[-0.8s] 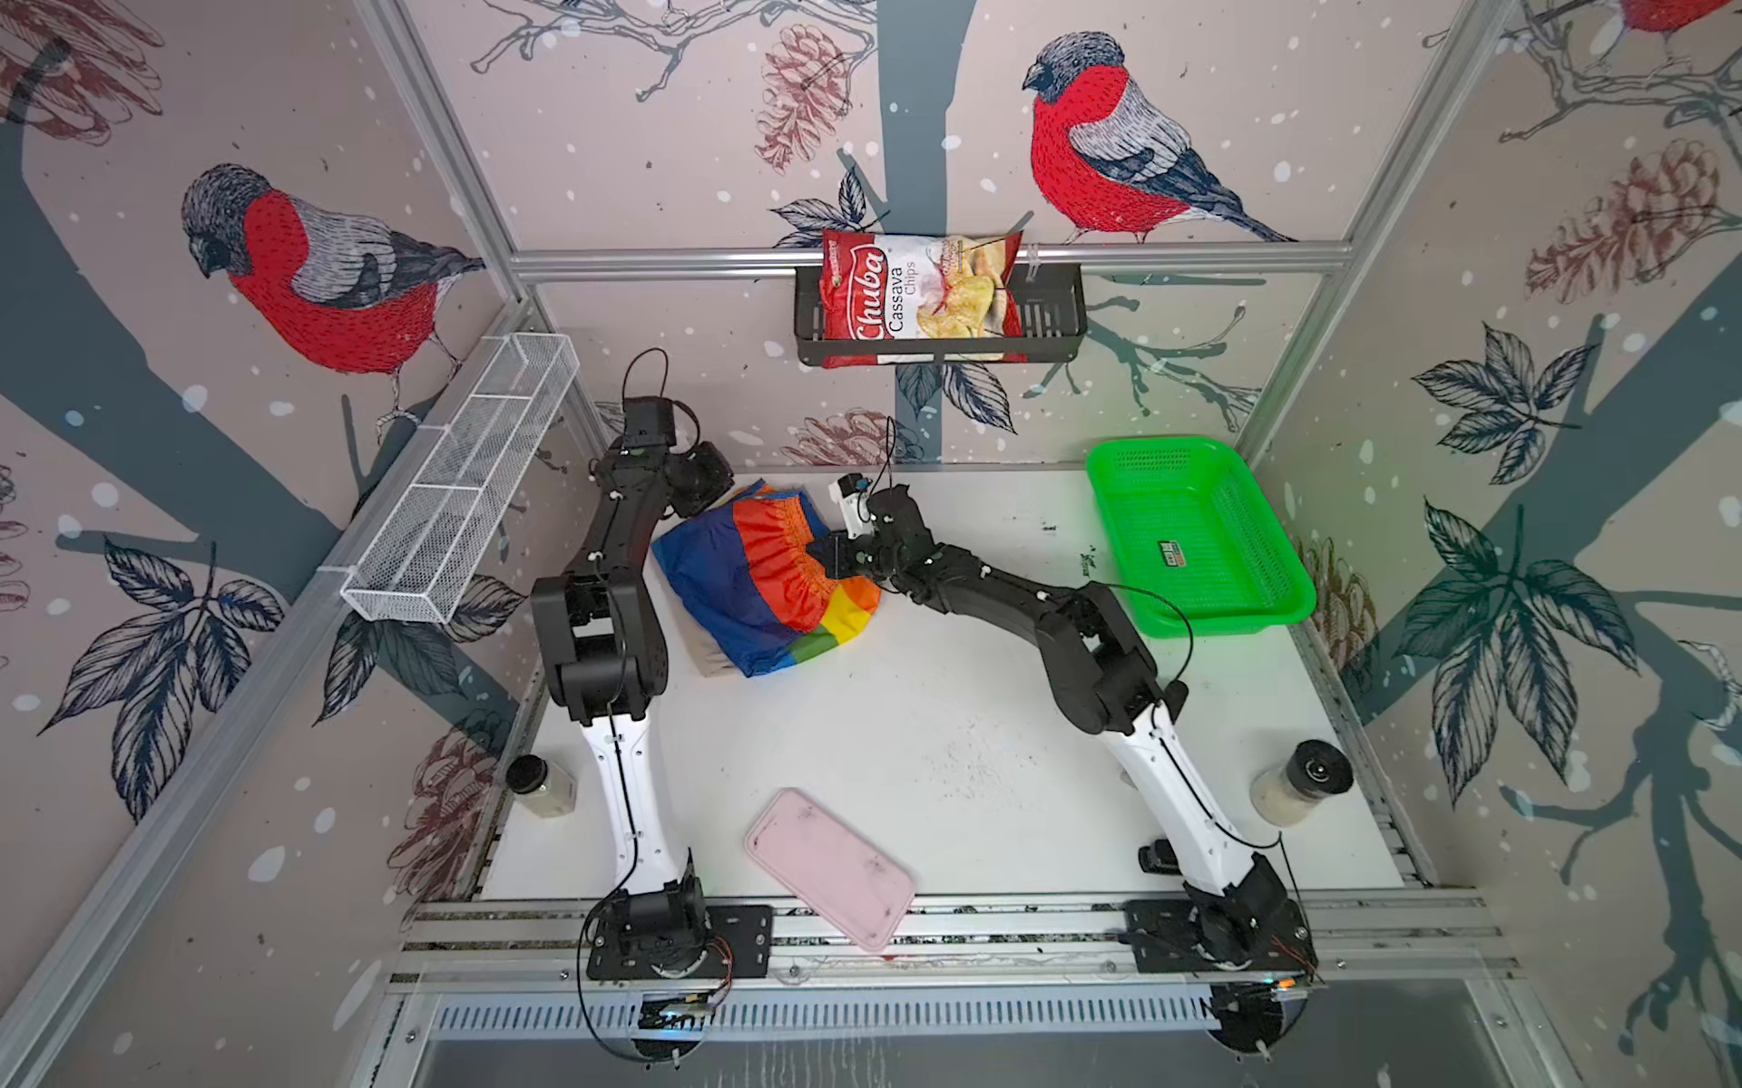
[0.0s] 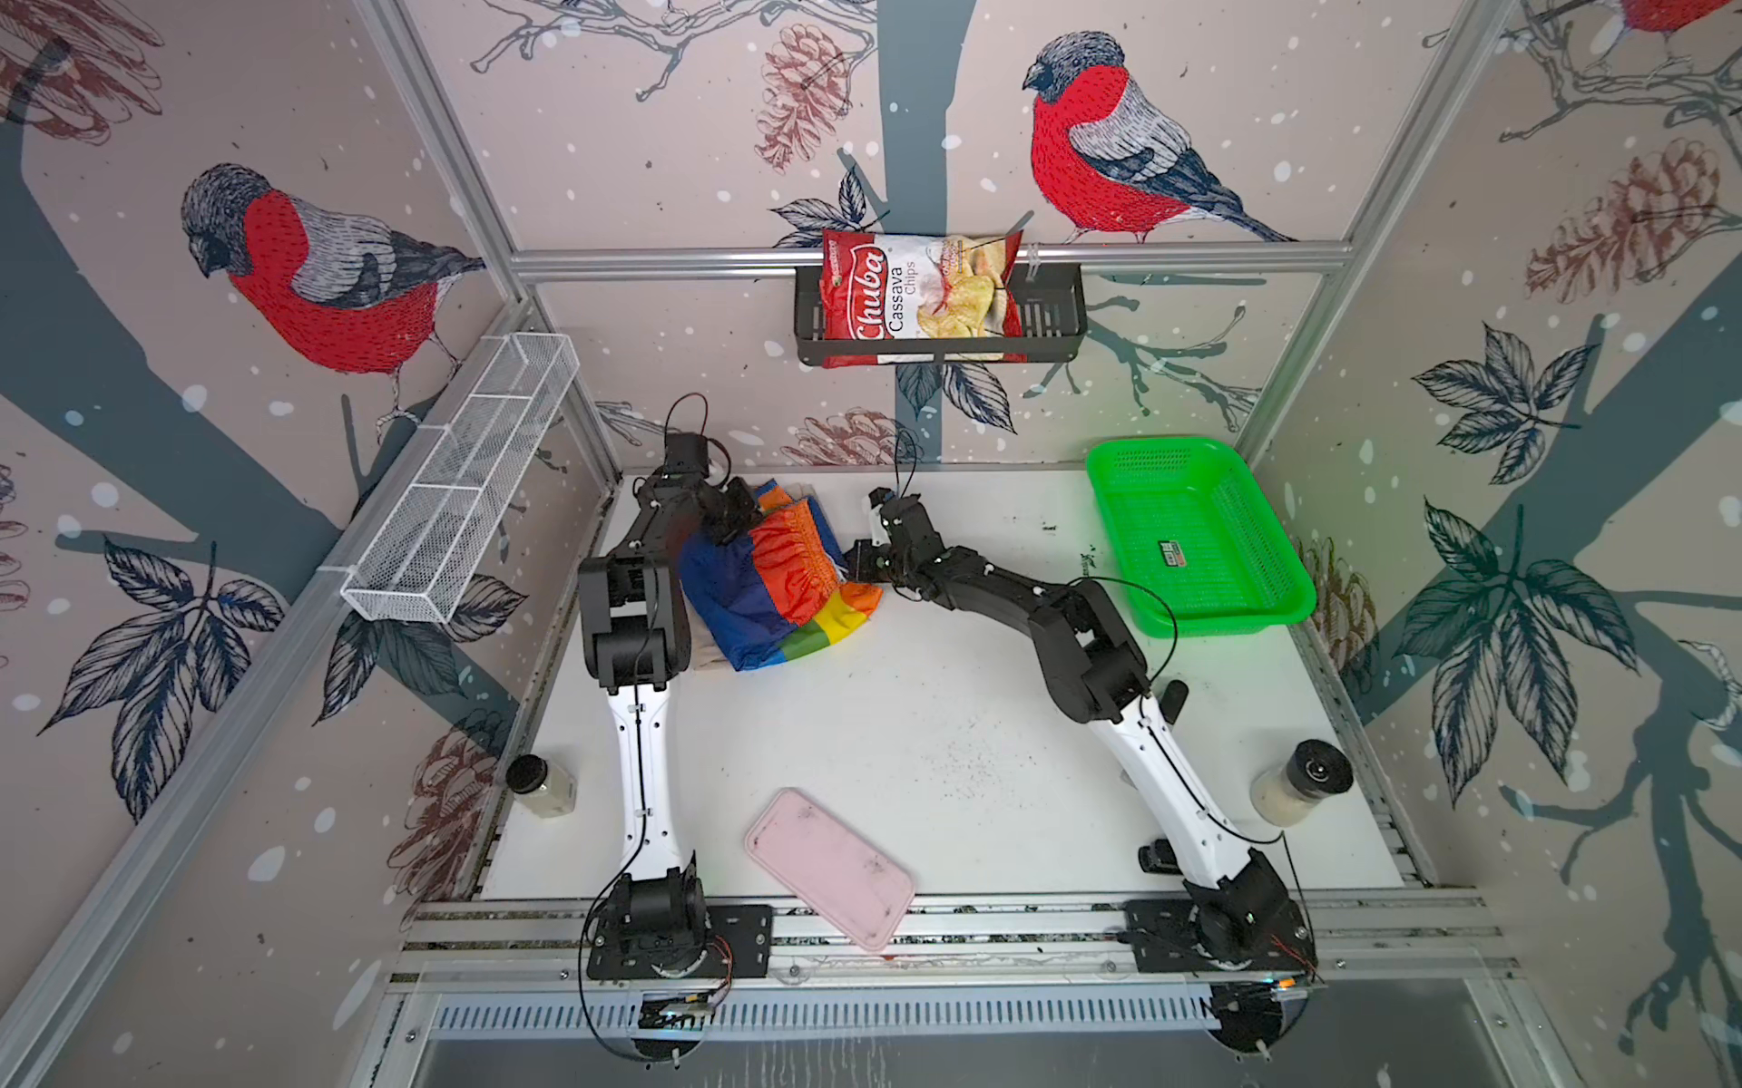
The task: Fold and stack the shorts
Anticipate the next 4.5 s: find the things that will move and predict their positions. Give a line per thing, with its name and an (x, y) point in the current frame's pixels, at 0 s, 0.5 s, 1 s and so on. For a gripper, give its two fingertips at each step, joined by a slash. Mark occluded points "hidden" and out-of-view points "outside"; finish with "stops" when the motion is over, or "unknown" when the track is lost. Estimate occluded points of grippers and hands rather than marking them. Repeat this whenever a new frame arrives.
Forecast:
robot's left gripper: (762, 516)/(765, 513) (735, 480)/(770, 460) (742, 648)/(783, 630) (690, 670)/(724, 644) (657, 638)/(696, 604) (643, 550)/(699, 504) (633, 608)/(696, 570) (641, 633)/(707, 604) (642, 627)/(707, 602) (653, 628)/(720, 611)
robot's right gripper: (839, 558)/(841, 558) (872, 559)/(875, 559) (948, 571)/(957, 569) (970, 579)/(980, 577) (1034, 572)/(1056, 572) (1128, 563)/(1205, 579) (1150, 608)/(1232, 624) (1191, 653)/(1268, 683) (1212, 641)/(1282, 677) (1176, 604)/(1243, 630)

